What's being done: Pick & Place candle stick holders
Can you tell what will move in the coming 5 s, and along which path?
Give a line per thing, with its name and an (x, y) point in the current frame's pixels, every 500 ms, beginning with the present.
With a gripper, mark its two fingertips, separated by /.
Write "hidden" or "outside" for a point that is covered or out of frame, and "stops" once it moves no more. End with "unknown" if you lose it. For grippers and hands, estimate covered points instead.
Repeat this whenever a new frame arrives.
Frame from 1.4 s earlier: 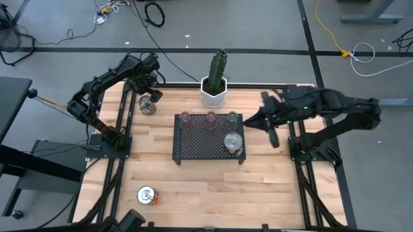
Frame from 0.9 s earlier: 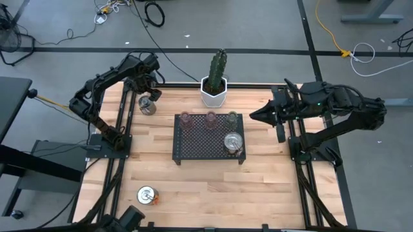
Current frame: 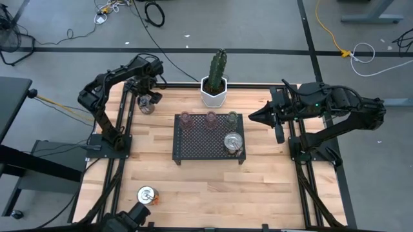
glass candle jar with silver lid and brown ribbon: (146, 105) (146, 105) (146, 105) (146, 106) (145, 107) (145, 108) (146, 103) (152, 95) (162, 92) (170, 88) (179, 88)
robot's left gripper: (137, 97)/(151, 104) (138, 96)/(152, 103) (139, 97)/(152, 104) (138, 101)/(151, 107) (139, 102)/(151, 107) (138, 103)/(150, 108) (138, 97)/(151, 103) (144, 88)/(156, 95) (156, 85)/(167, 93) (163, 80)/(174, 88) (171, 79)/(181, 89)

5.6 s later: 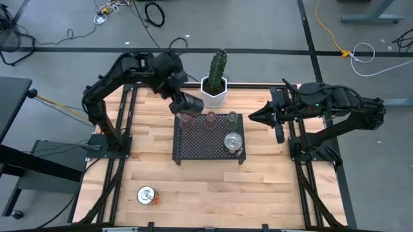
glass candle jar with silver lid and brown ribbon: (190, 104) (197, 124) (201, 134) (205, 144) stops
robot's left gripper: (181, 94)/(188, 107) (190, 111)/(195, 126) (199, 128)/(204, 143) (201, 132)/(206, 147) (200, 133)/(204, 149) (200, 132)/(204, 149) (201, 133)/(205, 150) stops
robot's right gripper: (249, 118)/(249, 117) (259, 116)/(259, 115) (265, 113)/(265, 112) stops

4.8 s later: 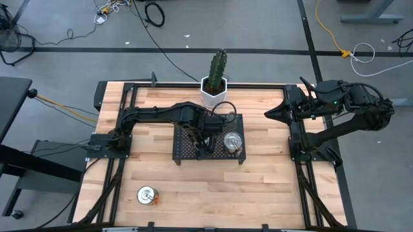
robot's left gripper: (200, 135)/(204, 152) (200, 135)/(204, 152) (199, 128)/(203, 145) (196, 128)/(198, 144) (196, 137)/(197, 145) (195, 145)/(195, 146) (195, 146)/(195, 146) (195, 146)/(195, 146) (187, 132)/(187, 132) (188, 119)/(188, 119) (186, 125)/(186, 125)

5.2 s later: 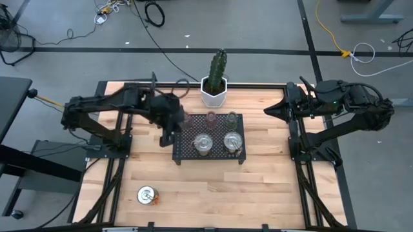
robot's left gripper: (181, 130)/(181, 130) (188, 141)/(188, 141) (195, 143)/(195, 143) (199, 142)/(199, 142) (190, 143)/(190, 143) (182, 160)/(182, 160) (161, 192)/(161, 192) (146, 208)/(143, 211) (148, 204)/(138, 214) (152, 201)/(137, 215) (154, 202)/(137, 216)

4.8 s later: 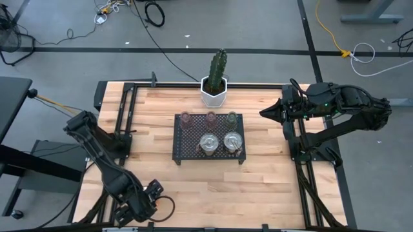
robot's left gripper: (153, 203)/(136, 216) (154, 201)/(137, 215) (157, 196)/(140, 209) (156, 193)/(140, 206) (154, 189)/(139, 203) (150, 190)/(135, 204) (152, 188)/(137, 203) (154, 192)/(139, 207) (156, 194)/(141, 208) (155, 193)/(140, 207) (152, 190)/(137, 203)

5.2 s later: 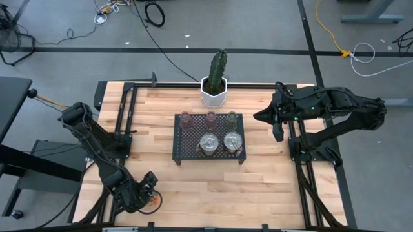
glass candle jar with silver lid and orange ribbon: (148, 195) (147, 196) (147, 196) (146, 196) (147, 196) (149, 192) (157, 176) (170, 155) (180, 142) (186, 145) (186, 145)
robot's left gripper: (153, 191)/(137, 204) (152, 192)/(136, 205) (153, 192)/(137, 204) (152, 192)/(138, 204) (152, 192)/(138, 204) (154, 190)/(139, 202) (161, 170)/(149, 185) (175, 146)/(166, 163) (180, 132)/(173, 149) (187, 134)/(180, 150) (187, 136)/(181, 152)

